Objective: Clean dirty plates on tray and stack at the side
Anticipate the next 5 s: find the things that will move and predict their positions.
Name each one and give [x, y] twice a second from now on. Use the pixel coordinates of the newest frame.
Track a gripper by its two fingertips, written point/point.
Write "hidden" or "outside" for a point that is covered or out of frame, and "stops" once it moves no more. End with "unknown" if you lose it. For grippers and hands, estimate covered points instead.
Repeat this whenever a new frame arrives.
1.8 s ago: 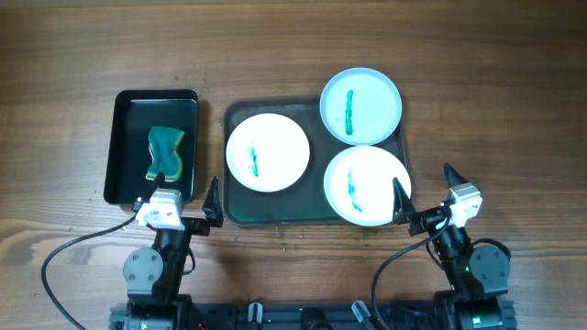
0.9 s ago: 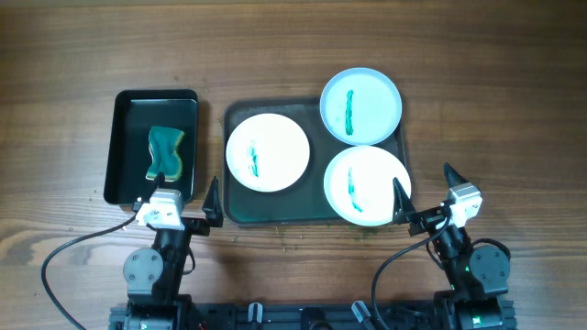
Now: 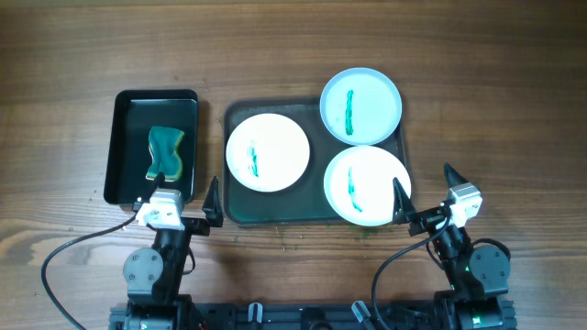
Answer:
green and yellow sponge: [165, 153] [165, 153] [165, 153] [165, 153] [165, 154] [165, 155] [165, 156] [164, 160] [168, 145] [216, 146] [266, 157]
robot's left gripper: [164, 174]/[213, 179] [164, 174]/[213, 179] [164, 174]/[213, 179] [161, 178]/[210, 181] [162, 152]/[210, 144] [132, 165]/[175, 145] [133, 162]/[172, 145] [159, 155]/[179, 152] [152, 130]/[152, 130] [248, 144]/[248, 144] [268, 154]/[268, 154]
robot's right gripper: [396, 178]/[444, 165] [396, 178]/[444, 165] [397, 178]/[444, 164] [384, 183]/[425, 165] [362, 131]/[392, 131] [308, 145]/[323, 147] [308, 149]/[309, 149] stops

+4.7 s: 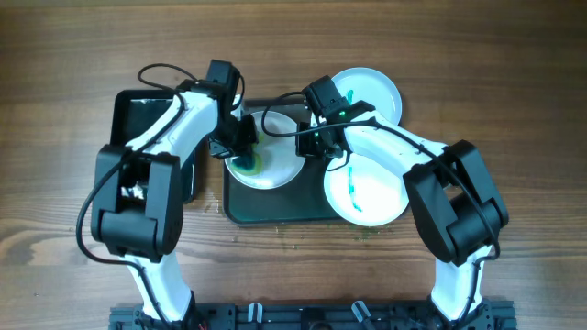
white plate: [265, 150] [267, 148] [265, 149] [264, 150] [272, 149] [290, 136] [333, 118] [419, 124] [464, 137] [455, 151] [456, 152]
white plate: [367, 185] [367, 185] [367, 185] [367, 185] [367, 185] [367, 185] [367, 185] [367, 185] [367, 185] [367, 185] [349, 180]
green and yellow sponge: [246, 154] [271, 157] [266, 156] [258, 155] [214, 135] [176, 122] [183, 124] [199, 126] [210, 127] [213, 128] [217, 129]
robot's left gripper: [251, 153]/[251, 153] [273, 154]/[273, 154] [275, 147]/[275, 147] [276, 153]/[276, 153] [205, 125]/[205, 125] [172, 116]/[173, 116] [172, 116]/[172, 116] [197, 119]/[197, 119] [208, 120]/[208, 120] [214, 121]/[214, 121] [218, 121]/[218, 121]
robot's right gripper: [303, 150]/[304, 150] [305, 149]/[305, 149] [303, 149]/[303, 149] [303, 150]/[303, 150] [305, 151]/[306, 151] [329, 130]/[329, 130] [321, 108]/[321, 108] [388, 102]/[389, 102] [496, 170]/[497, 171] [426, 173]/[437, 178] [408, 187]/[410, 188]

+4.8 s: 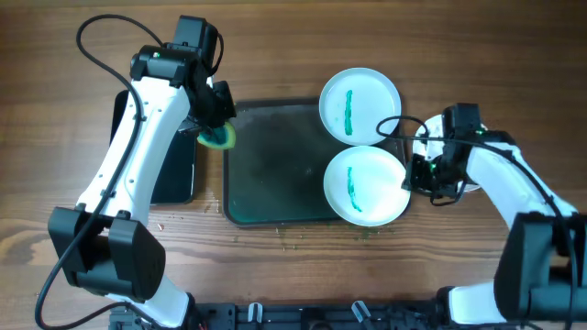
white plate: [367, 185] [322, 172] [278, 159] [278, 157] [279, 155] [274, 157] [270, 158] [280, 154] [313, 139] [319, 127] [350, 130]
green and yellow sponge: [217, 129] [217, 130] [217, 130] [258, 166] [289, 167] [277, 164] [265, 161] [241, 147] [199, 116] [191, 110] [214, 114]
robot's left gripper: [218, 121]/[218, 121] [218, 121]/[218, 121] [218, 122]/[218, 122] [260, 164]/[260, 164] [295, 165]/[295, 165] [265, 157]/[265, 157] [262, 157]/[263, 157] [257, 141]/[257, 141] [190, 105]/[190, 105] [190, 106]/[190, 106] [207, 110]/[207, 110]
robot's right gripper: [405, 186]/[413, 188] [407, 196]/[407, 196] [319, 162]/[319, 162] [316, 164]/[316, 164] [317, 162]/[318, 163] [311, 164]/[311, 164] [310, 163]/[310, 164] [313, 168]/[313, 168] [357, 139]/[357, 139] [348, 121]/[348, 121] [356, 131]/[356, 131]

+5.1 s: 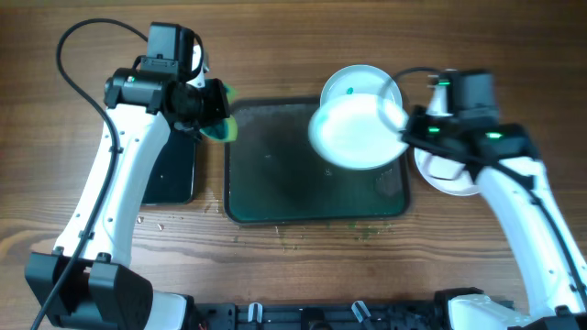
white plate: [358, 131] [440, 151] [456, 155] stops
pale blue plate: [361, 104] [361, 104] [361, 104] [334, 123] [307, 147] [300, 154] [298, 152] [297, 153] [299, 151] [301, 153] [308, 154]
green and yellow sponge: [219, 115] [222, 115] [222, 115] [222, 116] [251, 136] [275, 150] [281, 152] [285, 153] [298, 155] [272, 148] [220, 118]
robot's left gripper: [219, 111]/[219, 111] [224, 111]/[224, 111] [223, 111]/[223, 110] [223, 111]/[223, 111] [238, 137]/[239, 137] [285, 155]/[285, 155] [294, 149]/[294, 149] [298, 170]/[298, 170] [264, 151]/[264, 151] [298, 147]/[298, 147] [220, 113]/[220, 113]
robot's right gripper: [401, 125]/[401, 125] [498, 171]/[507, 181] [402, 87]/[419, 91] [395, 112]/[396, 112] [341, 153]/[341, 153] [338, 153]/[339, 153] [337, 152]/[337, 152] [339, 151]/[339, 151] [337, 151]/[337, 151] [337, 154]/[338, 154] [350, 148]/[350, 148]

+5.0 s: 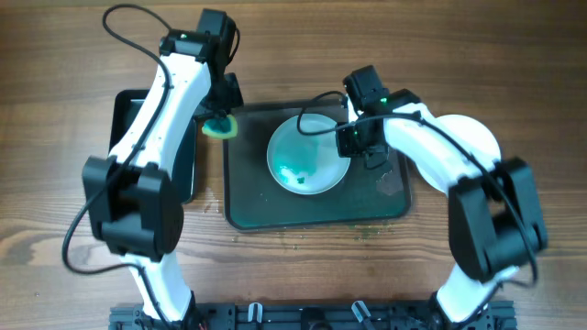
pale blue plate: [308, 154] [341, 127] [318, 143] [308, 157] [304, 151] [302, 140] [301, 138] [299, 138] [300, 140] [310, 145] [344, 128]
green and yellow sponge: [220, 118] [218, 107] [218, 107] [218, 107] [231, 111] [278, 130] [287, 136] [279, 131] [276, 122] [236, 97] [234, 99]
robot's left gripper: [220, 113]/[220, 113] [217, 98]/[218, 98] [218, 99]/[218, 99] [218, 99]/[218, 99] [224, 99]/[224, 99] [282, 126]/[282, 126] [306, 144]/[306, 144] [276, 132]/[276, 132] [275, 128]/[275, 128] [231, 87]/[231, 86] [231, 91]/[232, 91]
robot's right gripper: [350, 148]/[350, 148] [365, 123]/[365, 123] [358, 130]/[358, 130] [328, 155]/[350, 157] [342, 148]/[343, 148] [339, 150]/[340, 150] [339, 150]/[339, 150] [337, 149]/[337, 149] [336, 148]/[337, 149] [356, 145]/[357, 145] [372, 129]/[372, 129]

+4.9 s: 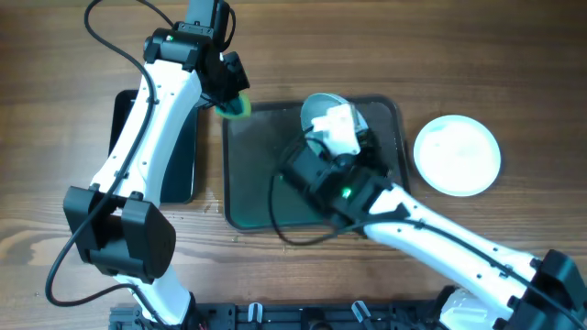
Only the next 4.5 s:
pale blue plate: [336, 129] [379, 124] [427, 135] [459, 155] stops
green and yellow sponge: [234, 99] [233, 101] [233, 102] [210, 110] [170, 135] [162, 154] [165, 155] stops
robot's left gripper: [231, 91]/[232, 91] [231, 94]/[231, 94] [231, 94]/[231, 94] [228, 97]/[228, 97] [157, 139]/[157, 139] [139, 157]/[172, 145] [140, 118]/[186, 106] stops
robot's right gripper: [371, 130]/[371, 130] [393, 136]/[394, 136] [504, 150]/[504, 150] [476, 162]/[498, 181] [405, 135]/[434, 138] [400, 158]/[427, 158] [392, 148]/[431, 148] [422, 144]/[475, 134] [424, 129]/[485, 108] [395, 182]/[444, 162]

